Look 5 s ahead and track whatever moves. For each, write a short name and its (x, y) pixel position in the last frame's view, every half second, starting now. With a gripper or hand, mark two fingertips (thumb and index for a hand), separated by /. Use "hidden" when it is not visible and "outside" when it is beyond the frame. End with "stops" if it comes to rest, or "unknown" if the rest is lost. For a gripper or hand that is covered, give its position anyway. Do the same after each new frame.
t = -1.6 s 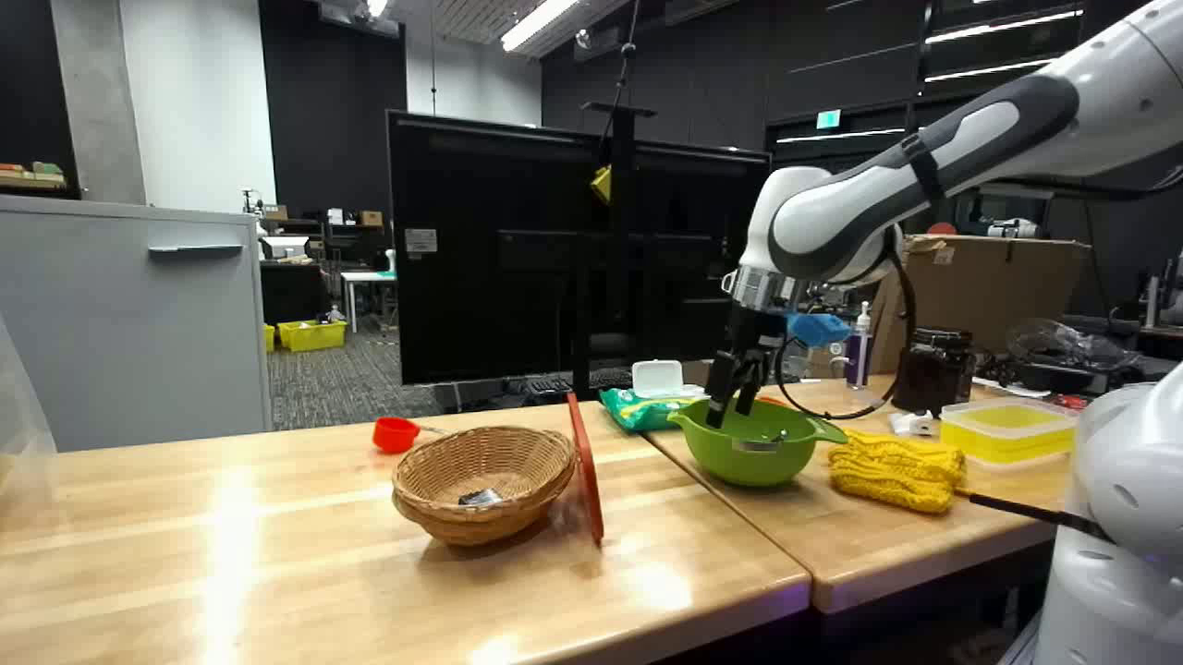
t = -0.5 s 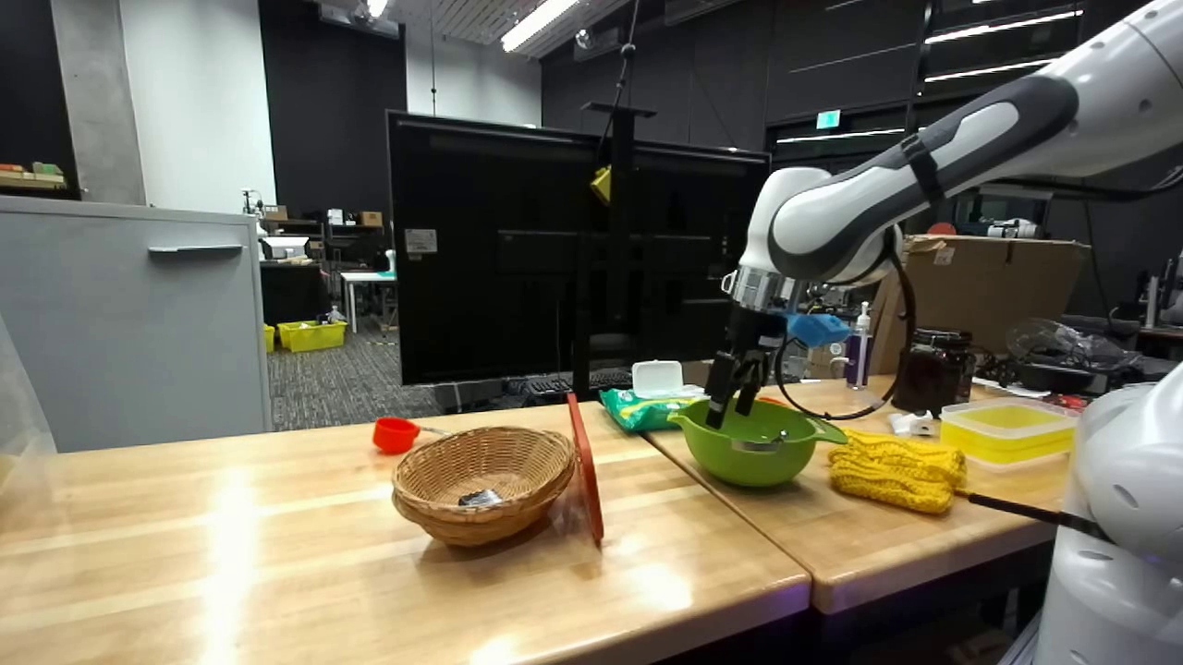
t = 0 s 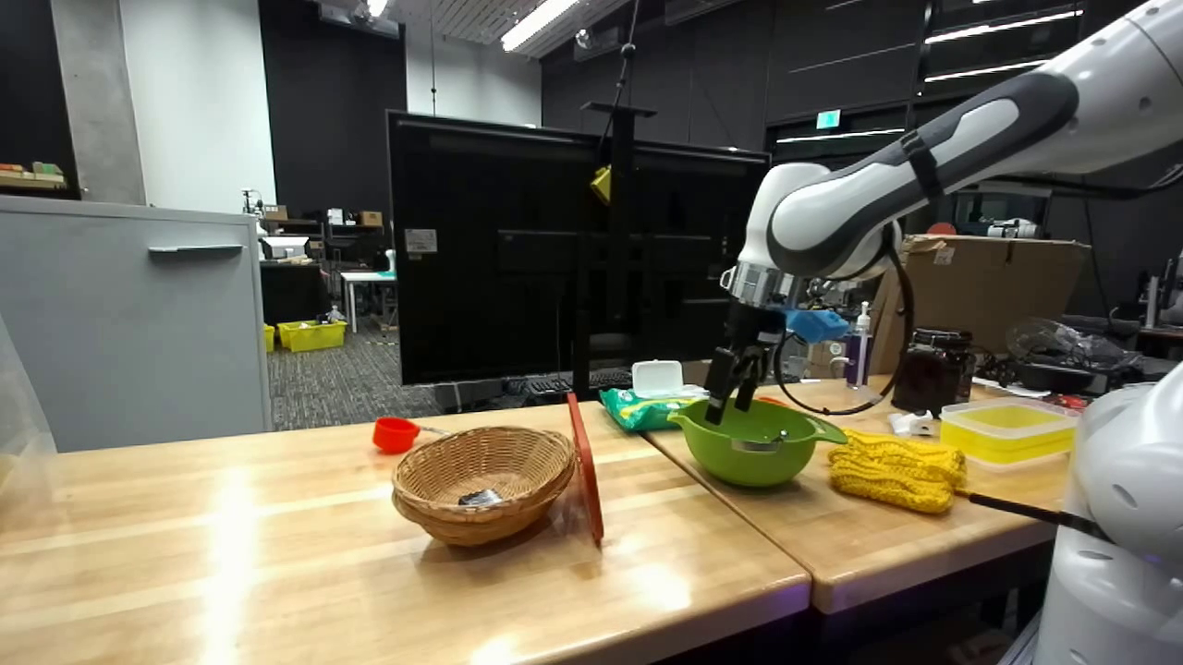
gripper: (738, 410)/(713, 421) (746, 378)/(721, 392) (737, 354)/(712, 366) (737, 355)/(713, 368) (719, 349)/(702, 361) (691, 346)/(678, 358) (675, 340)/(668, 352) (666, 340)/(663, 352) (656, 353)/(657, 364) (659, 358)/(658, 367) (660, 364)/(658, 371)

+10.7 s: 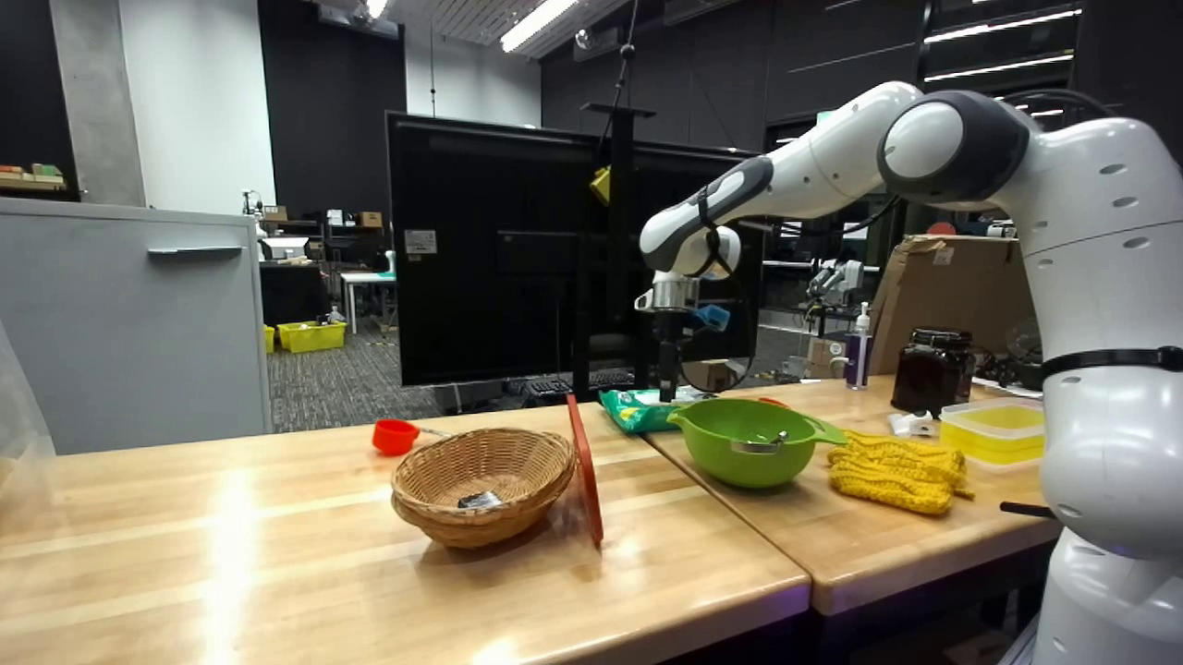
gripper: (670, 398)/(666, 401) (665, 401)/(661, 404) (665, 402)/(658, 405) (664, 401)/(658, 404) (664, 400)/(658, 402) (666, 392)/(661, 397) (667, 374)/(663, 381) (661, 354)/(657, 362) (653, 331)/(649, 341) (654, 327)/(651, 337) (650, 332)/(643, 342)

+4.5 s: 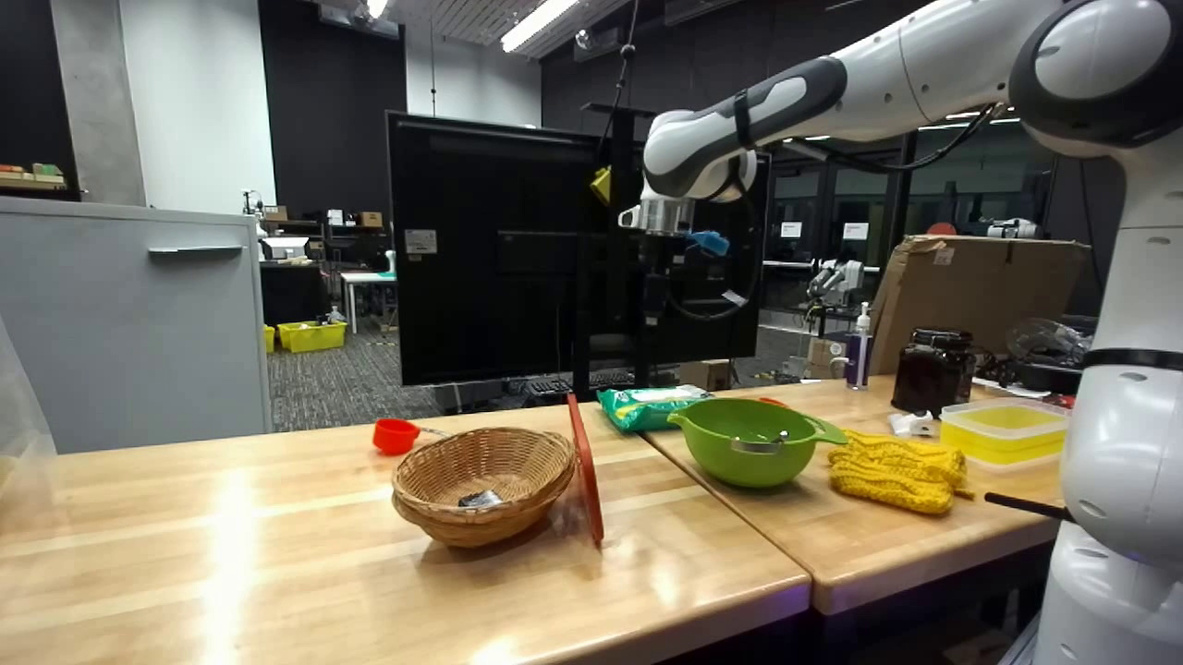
gripper: (654, 326)/(651, 337) (651, 331)/(645, 341) (621, 340)/(602, 349) (590, 351)/(552, 361) (587, 354)/(546, 365) (597, 360)/(552, 370) (602, 371)/(551, 378) (600, 393)/(546, 397) (594, 421)/(545, 425) (577, 435)/(561, 437) (572, 435)/(565, 435)

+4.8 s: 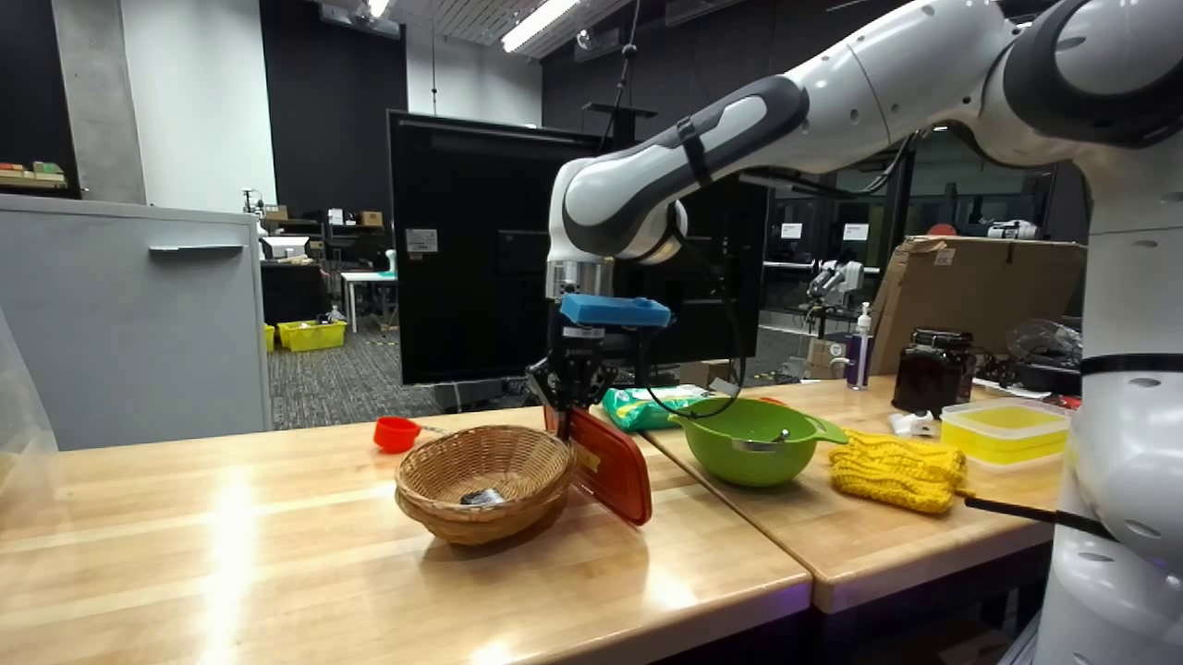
red rectangular container lid: (597, 460) (600, 435) (603, 410) (608, 384) (634, 349) (702, 324) (811, 308) (915, 303) (990, 300) (1039, 299) (1057, 306)
human hand on the right: outside outside outside outside outside (1070, 331)/(1072, 336) outside (769, 325)/(775, 331) outside outside outside
gripper: (572, 435)/(565, 436) (570, 429)/(563, 430) (575, 401)/(568, 403) (583, 366)/(577, 367) (609, 333)/(603, 334) (677, 309)/(672, 309) (782, 296)/(779, 296) (881, 294)/(880, 294) (979, 291)/(981, 291) (1026, 291)/(1031, 292) (1051, 298)/(1059, 298)

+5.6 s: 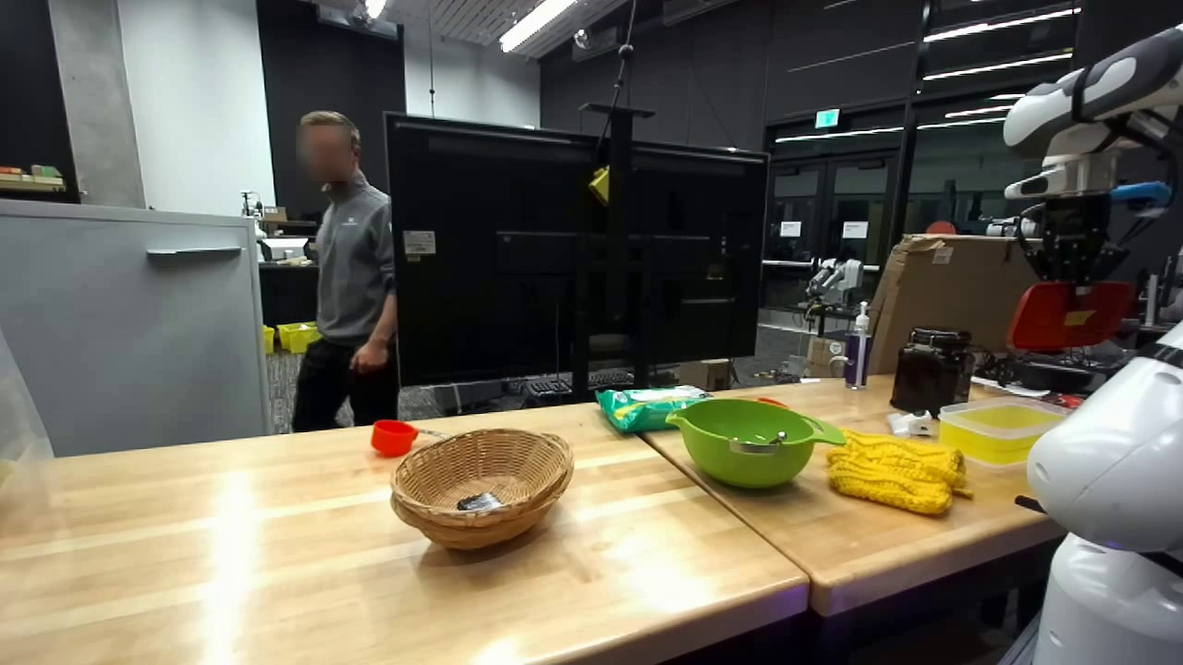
red rectangular container lid: (1070, 316) (1084, 318) (1076, 318) (1054, 333) (1037, 345) (1046, 344) (1036, 351) (1030, 348) (1032, 354) (1032, 360) (1028, 368)
human hand on the right: (351, 368)/(360, 371) (244, 403)/(255, 403) outside outside outside outside outside outside outside outside outside
gripper: (1067, 306)/(1075, 307) (1088, 306)/(1097, 306) (1076, 306)/(1085, 305) (1042, 325)/(1051, 322) (1036, 332)/(1044, 328) (1046, 331)/(1053, 327) (1034, 338)/(1041, 334) (1028, 333)/(1035, 329) (1034, 336)/(1042, 333) (1029, 349)/(1037, 345) (1027, 358)/(1034, 354)

